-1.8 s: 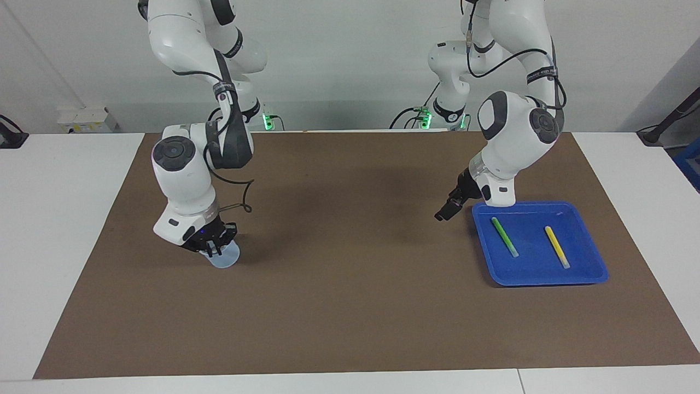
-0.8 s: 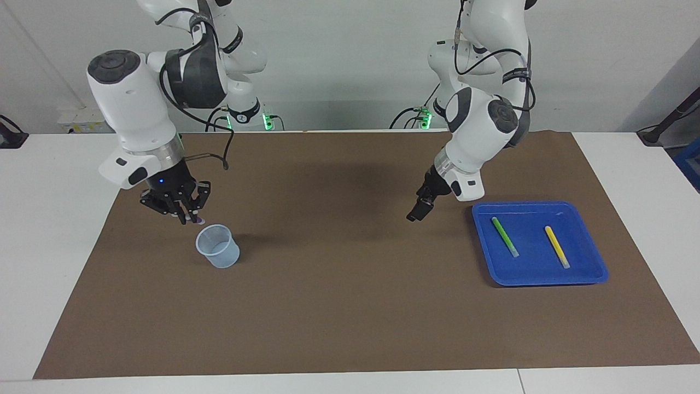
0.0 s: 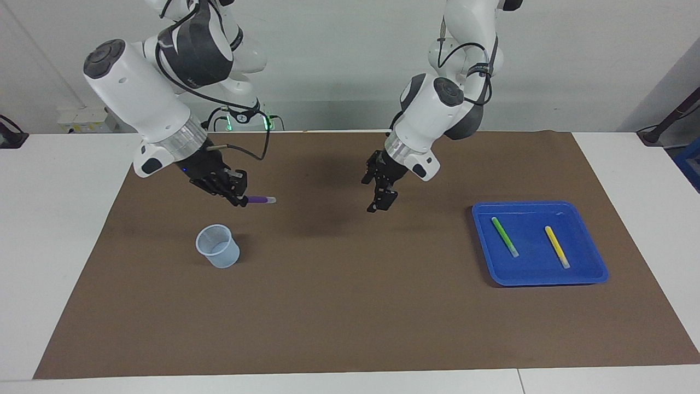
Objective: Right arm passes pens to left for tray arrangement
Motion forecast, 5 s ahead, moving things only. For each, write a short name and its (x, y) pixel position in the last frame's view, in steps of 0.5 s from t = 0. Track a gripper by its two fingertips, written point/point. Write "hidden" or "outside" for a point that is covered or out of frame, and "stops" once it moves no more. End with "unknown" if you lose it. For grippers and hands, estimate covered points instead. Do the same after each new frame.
purple pen: (253, 199) (290, 194) (299, 194) (299, 194) (299, 195) (299, 195) (299, 195) (299, 195) (301, 196) (303, 196) (312, 196)
robot's left gripper: (370, 212)/(364, 185) (342, 200)/(329, 174) (333, 196)/(314, 172) (330, 206)/(308, 182) (315, 214)/(296, 191) (305, 210)/(292, 193) (306, 210)/(295, 196) (305, 207)/(297, 197) stops
robot's right gripper: (239, 203)/(245, 204) (277, 197)/(283, 198) (286, 198)/(292, 199) stops

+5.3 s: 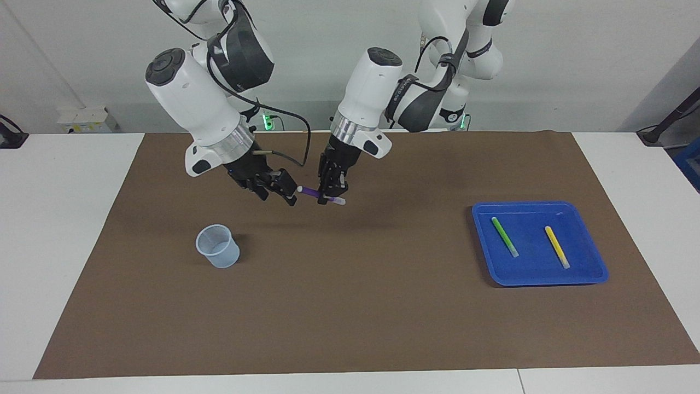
purple pen: (322, 196) (392, 226) (449, 234) (497, 223) (526, 223) (537, 231) (534, 235) (532, 236) stops
robot's left gripper: (322, 204)/(320, 199) (393, 236)/(391, 231) (450, 243)/(450, 238) (493, 230)/(497, 227) (522, 227)/(527, 226) (531, 236)/(537, 235) (530, 239)/(536, 239) (528, 239)/(534, 238) (525, 238)/(542, 236) (534, 226)/(557, 223) (537, 214)/(566, 210)
robot's right gripper: (267, 198)/(292, 203) (211, 196)/(245, 198) (176, 171)/(214, 173) (173, 161)/(211, 164) (173, 160)/(210, 163) (166, 160)/(203, 164) (165, 160)/(202, 164) (153, 166)/(191, 169) stops

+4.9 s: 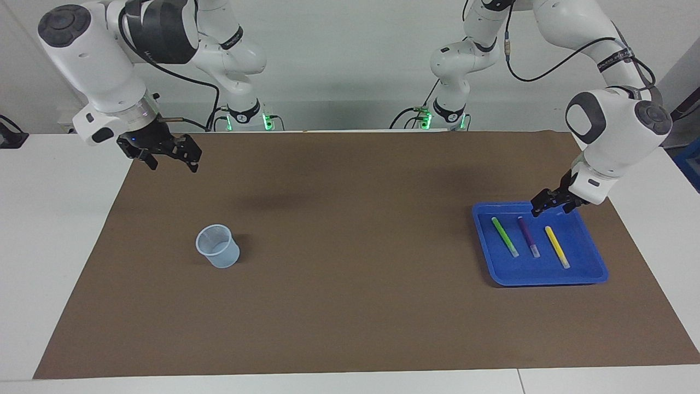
robot's left gripper: (536, 215)/(565, 211) (546, 198)/(576, 194) (547, 165)/(579, 161) (535, 138)/(568, 134) (530, 147)/(564, 144) (530, 157)/(564, 154) (517, 158)/(552, 155) (521, 158)/(556, 156) stops

